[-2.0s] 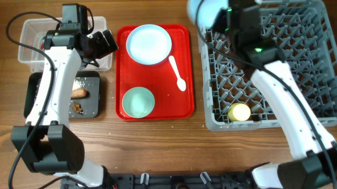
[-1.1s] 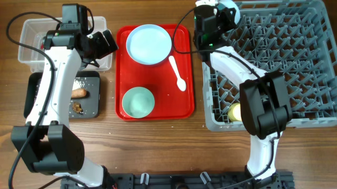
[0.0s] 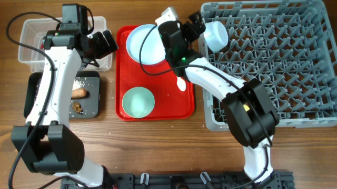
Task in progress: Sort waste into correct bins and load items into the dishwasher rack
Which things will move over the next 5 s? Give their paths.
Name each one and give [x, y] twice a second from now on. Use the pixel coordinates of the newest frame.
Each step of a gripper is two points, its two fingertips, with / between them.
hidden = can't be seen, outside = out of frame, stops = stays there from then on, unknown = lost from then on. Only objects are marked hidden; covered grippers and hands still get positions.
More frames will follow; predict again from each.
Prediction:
green bowl: [138, 102] [138, 102] [138, 102] [145, 94] [153, 90] [153, 90] [156, 76] [239, 50] [235, 55] [230, 58] [220, 74]
robot's right gripper: [181, 27]/[199, 14] [144, 65]/[161, 56] [149, 96]/[160, 96] [157, 99]/[158, 99] [164, 92]/[169, 93] [164, 88]/[169, 89] [174, 76]/[174, 76] [264, 51]/[264, 51] [240, 52]/[240, 52] [222, 61]/[230, 55] [176, 56]/[193, 46]

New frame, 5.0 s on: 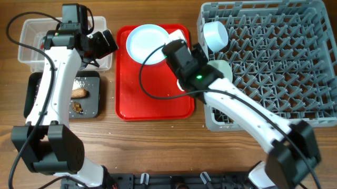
light blue plate: [149, 44] [149, 44] [149, 44] [145, 51] [153, 43] [230, 23] [256, 32] [251, 42] stops
robot's right gripper: [176, 56]/[193, 46] [156, 50]/[171, 47] [159, 57]/[165, 58] [165, 59]/[166, 59] [178, 42]/[178, 42] [266, 21]/[266, 21] [265, 26]/[265, 26] [222, 43]/[250, 34] [169, 75]/[187, 70] [179, 83]/[192, 80] [181, 82]/[185, 81]

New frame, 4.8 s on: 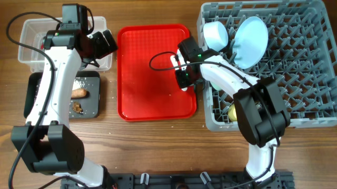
white plastic spoon: [179, 74] hidden hidden hidden [254, 92] hidden [254, 92] stops
robot's left gripper: [91, 59]/[114, 46] [91, 59]/[114, 46] [91, 59]/[114, 46] [91, 59]/[114, 46] [91, 59]/[114, 46] [91, 59]/[114, 46] [91, 59]/[114, 46] [91, 59]/[114, 46] [91, 59]/[114, 46] [77, 61]/[99, 46] [84, 41]/[108, 32]
robot's right gripper: [179, 83]/[188, 81] [184, 84]/[185, 84] [239, 51]/[241, 51] [254, 85]/[254, 87] [253, 69]/[254, 75] [233, 78]/[260, 84] [221, 91]/[250, 75] [219, 106]/[246, 93] stops

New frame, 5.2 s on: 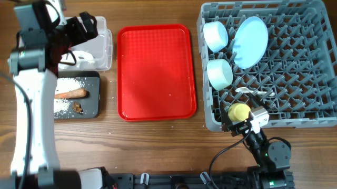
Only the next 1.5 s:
robot's left gripper: [68, 29]/[95, 20] [76, 95]/[104, 90] [84, 101]/[111, 99] [84, 101]/[111, 99]

